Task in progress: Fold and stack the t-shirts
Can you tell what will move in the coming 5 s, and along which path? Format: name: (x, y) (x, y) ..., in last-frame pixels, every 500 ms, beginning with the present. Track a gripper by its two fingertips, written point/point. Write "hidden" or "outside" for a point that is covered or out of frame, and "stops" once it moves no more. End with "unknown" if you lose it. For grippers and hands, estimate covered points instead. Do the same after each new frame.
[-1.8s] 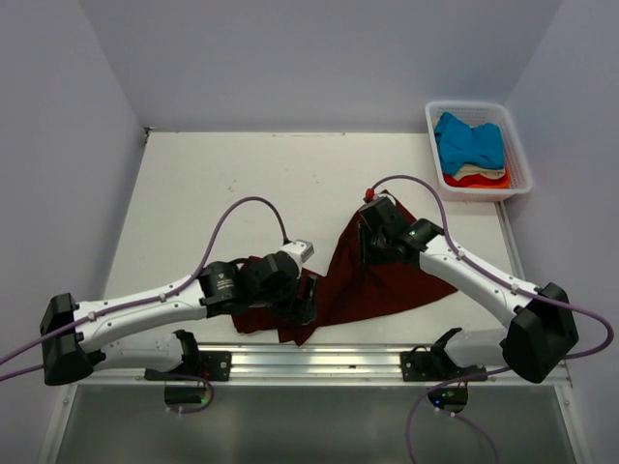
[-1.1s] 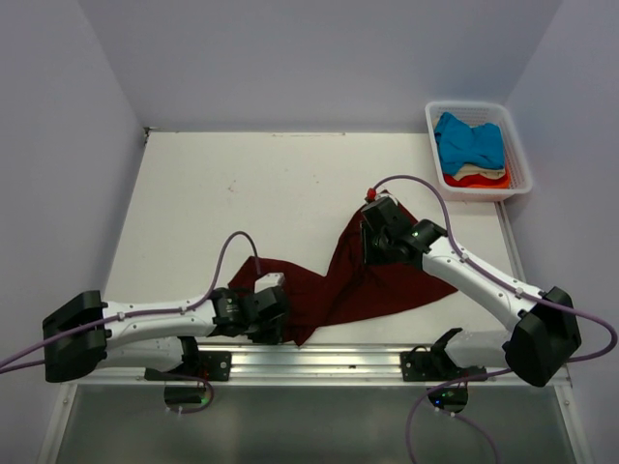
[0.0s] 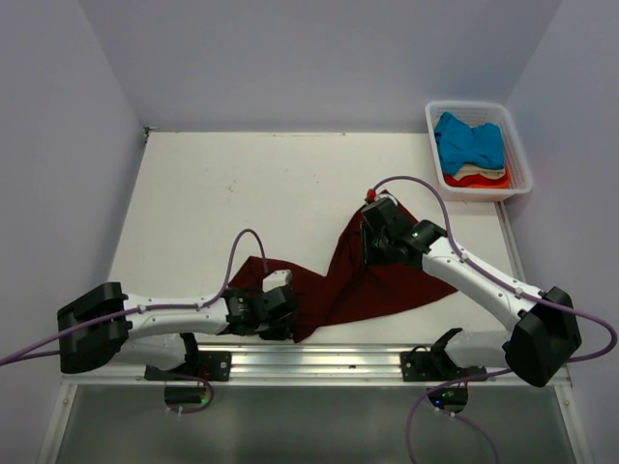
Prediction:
dark red t-shirt: (350, 281) (349, 278) (342, 272) (335, 263) (323, 251) (312, 240) (302, 230) stops
robot's left gripper: (290, 335)/(290, 335) (289, 288)/(289, 288) (258, 213)/(258, 213) (245, 167)/(245, 167) (242, 143)/(242, 143) (236, 147)/(236, 147) (223, 151)/(223, 151) (216, 161)/(236, 157) (211, 201)/(231, 193) (239, 234)/(239, 234) (235, 215)/(235, 215)
robot's right gripper: (363, 259)/(372, 258) (368, 254)/(378, 253) (380, 207)/(396, 208) (380, 193)/(392, 195) (390, 179)/(401, 182) (393, 168)/(404, 171) (392, 180)/(401, 182) (389, 176)/(389, 176) (387, 200)/(387, 200) (388, 206)/(388, 206) (395, 222)/(395, 222)

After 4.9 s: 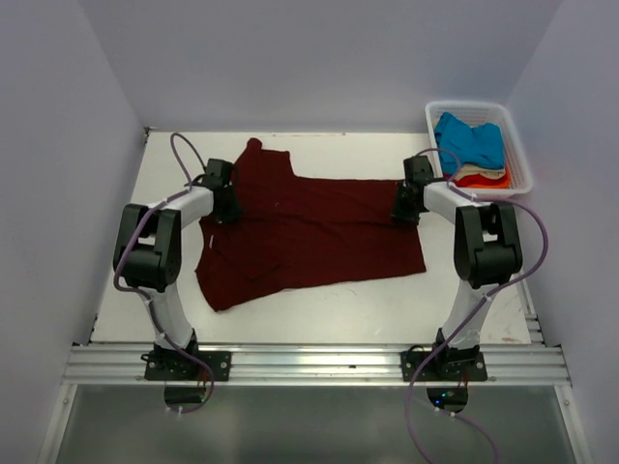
dark red t-shirt: (301, 226) (296, 221) (296, 214) stops
robot's left gripper: (236, 219)/(236, 219) (232, 205)/(232, 205) (233, 203)/(233, 203) (213, 165)/(232, 159) (242, 254)/(248, 251) (249, 255)/(252, 254) (245, 262)/(248, 259) (243, 266)/(247, 263) (244, 259)/(248, 256) (246, 258)/(246, 258) (248, 231)/(248, 231)
robot's right gripper: (394, 221)/(394, 221) (393, 218)/(393, 218) (387, 197)/(387, 197) (379, 177)/(388, 180) (352, 210)/(363, 210) (358, 214)/(369, 214) (360, 218)/(371, 218) stops

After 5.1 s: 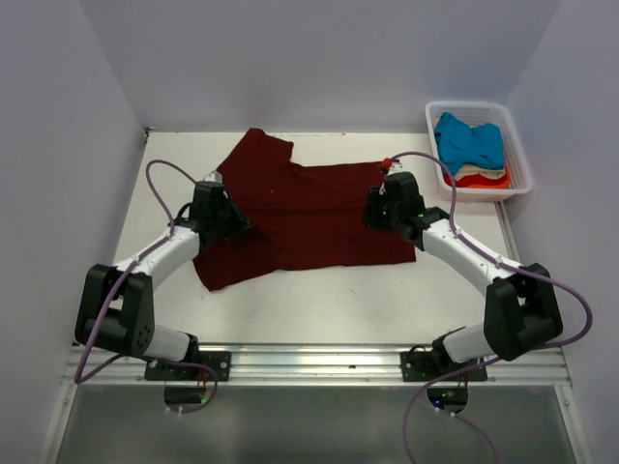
robot's left gripper: (250, 224)/(250, 224) (250, 226)/(265, 219) (235, 126)/(263, 117) (235, 156)/(259, 147) (235, 138)/(259, 129) (243, 142)/(260, 134) (252, 145)/(252, 145) (243, 142)/(243, 142) (243, 138)/(243, 138) (245, 139)/(245, 139) (246, 145)/(246, 145)
robot's right gripper: (363, 218)/(372, 219) (363, 218)/(373, 218) (358, 216)/(370, 216) (357, 213)/(369, 213) (359, 219)/(371, 219) (361, 221)/(371, 221) (366, 221)/(366, 221) (350, 191)/(366, 191) (374, 173)/(390, 178) (378, 163)/(396, 168) (392, 165)/(416, 168)

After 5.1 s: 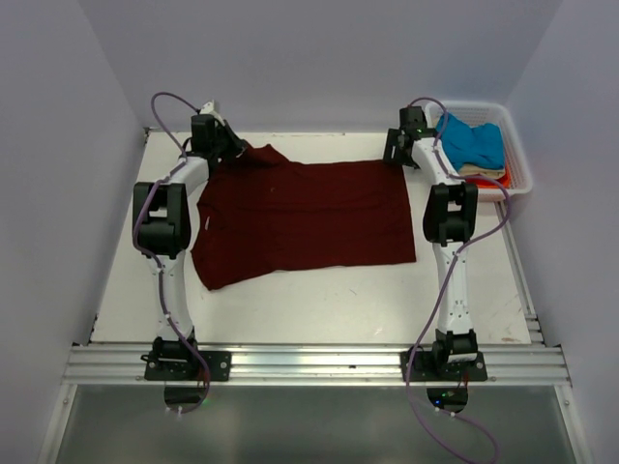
dark red t-shirt: (296, 213) (300, 212) (304, 212) (304, 212) (304, 212) (306, 211) stops
robot's right gripper: (391, 164)/(415, 167) (402, 163)/(402, 163) (403, 168)/(403, 168) (398, 161)/(413, 164) (397, 155)/(412, 157) (403, 161)/(415, 163) (399, 158)/(416, 161) (402, 155)/(414, 157) (408, 155)/(408, 155) (409, 157)/(409, 157) (415, 148)/(415, 148)

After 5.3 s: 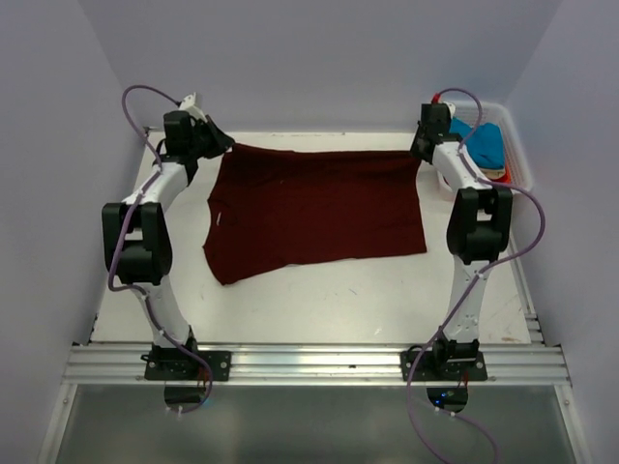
dark red t-shirt: (308, 207) (308, 222) (308, 228) (308, 229) stops
robot's left gripper: (233, 142)/(233, 142) (228, 171)/(228, 171) (227, 197)/(227, 197) (224, 200)/(224, 200) (219, 211)/(230, 207) (207, 188)/(232, 178) (238, 193)/(239, 193) (239, 191)/(239, 191) (241, 198)/(241, 198) (242, 204)/(242, 204) (246, 230)/(246, 230)
robot's right gripper: (421, 154)/(421, 154) (423, 186)/(423, 186) (425, 196)/(425, 196) (421, 201)/(421, 201) (415, 205)/(425, 207) (418, 176)/(419, 176) (396, 189)/(396, 189) (405, 208)/(405, 208) (413, 215)/(413, 215) (403, 223)/(403, 223) (402, 238)/(402, 238)

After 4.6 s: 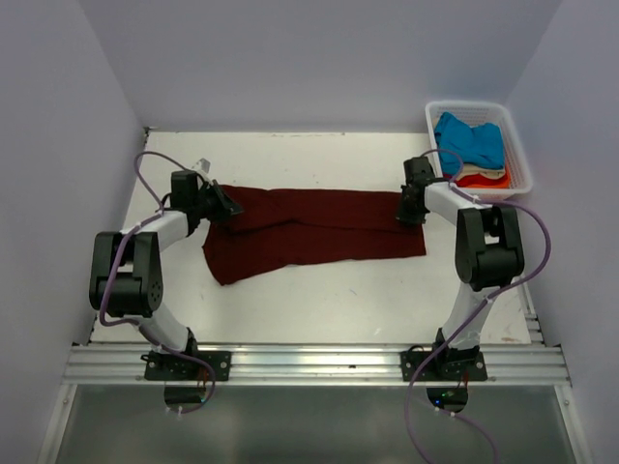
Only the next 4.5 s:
dark red t-shirt: (308, 229) (308, 235) (310, 223) (310, 222) (309, 226) (307, 232) (295, 252) stops
robot's left gripper: (242, 210)/(242, 210) (246, 228)/(246, 228) (251, 202)/(251, 202) (252, 200)/(252, 200) (252, 201)/(252, 201) (262, 186)/(263, 185) (282, 182)/(282, 180) (277, 165)/(285, 153) (241, 140)/(263, 139) (287, 175)/(307, 181)
robot's right gripper: (403, 224)/(403, 224) (400, 244)/(400, 244) (396, 276)/(396, 276) (391, 234)/(391, 234) (387, 242)/(387, 242) (349, 279)/(349, 279) (310, 321)/(310, 321) (307, 315)/(318, 310) (308, 221)/(321, 219) (334, 208)/(352, 206)

